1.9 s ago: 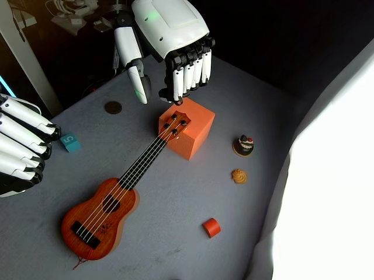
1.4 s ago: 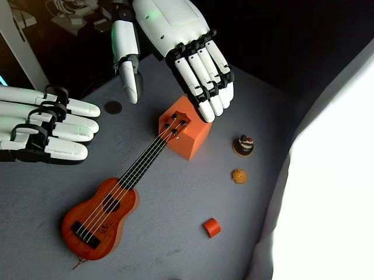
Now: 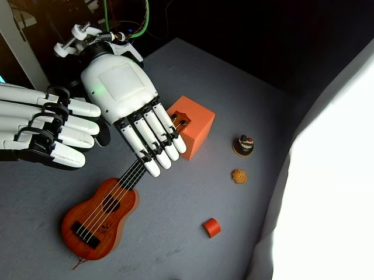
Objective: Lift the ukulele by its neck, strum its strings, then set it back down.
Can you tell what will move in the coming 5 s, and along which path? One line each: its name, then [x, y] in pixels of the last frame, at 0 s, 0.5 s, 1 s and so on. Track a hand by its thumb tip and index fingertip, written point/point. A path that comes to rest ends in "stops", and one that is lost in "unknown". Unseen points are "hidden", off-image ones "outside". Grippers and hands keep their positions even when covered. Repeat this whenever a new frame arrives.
brown wooden ukulele: [119, 196] [119, 196] [119, 196] [119, 196] [119, 195] [117, 194] [115, 193] [114, 186] [108, 169] [100, 152] [99, 152]
left robot hand: [5, 111]/[100, 111] [3, 119]/[96, 124] [2, 127]/[92, 137] [1, 133]/[88, 148] [1, 139]/[85, 153] [1, 147]/[77, 165] [0, 155]/[69, 176] [2, 155]/[66, 179] [13, 144]/[74, 173] [23, 128]/[86, 159] [18, 117]/[83, 148]
right robot hand: [103, 145]/[157, 176] [114, 153]/[167, 184] [125, 161]/[178, 193] [134, 165]/[184, 198] [138, 164]/[183, 200] [138, 164]/[170, 191] [137, 165]/[157, 182] [138, 158]/[151, 172] [135, 141]/[146, 155] [130, 124]/[140, 140] [131, 124]/[141, 140]

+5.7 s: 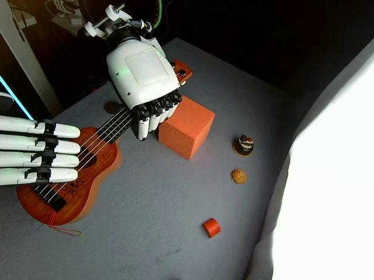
brown wooden ukulele: [98, 150] [100, 150] [102, 151] [102, 154] [95, 162] [87, 170] [89, 177] [90, 183] [93, 188] [97, 194] [101, 201]
left robot hand: [11, 102]/[79, 132] [7, 95]/[76, 126] [6, 90]/[78, 118] [10, 100]/[83, 129] [12, 105]/[85, 138] [13, 109]/[87, 144] [14, 123]/[88, 164] [13, 119]/[88, 160] [13, 115]/[88, 153] stops
right robot hand: [133, 124]/[142, 139] [135, 124]/[144, 140] [137, 124]/[147, 140] [136, 125]/[146, 142] [129, 131]/[138, 148] [119, 138]/[128, 154] [116, 147]/[124, 163] [114, 154]/[122, 170] [119, 158]/[128, 174] [110, 165]/[138, 182] [98, 173]/[149, 190]

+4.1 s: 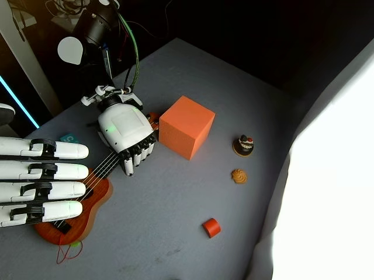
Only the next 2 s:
brown wooden ukulele: [93, 188] [97, 195] [101, 203] [103, 205] [103, 205]
left robot hand: [13, 114]/[88, 152] [13, 115]/[88, 152] [14, 116]/[87, 152] [13, 116]/[85, 143] [10, 116]/[83, 130]
right robot hand: [120, 159]/[130, 175] [108, 167]/[140, 183] [95, 174]/[151, 192] [90, 168]/[154, 193] [89, 151]/[152, 190]

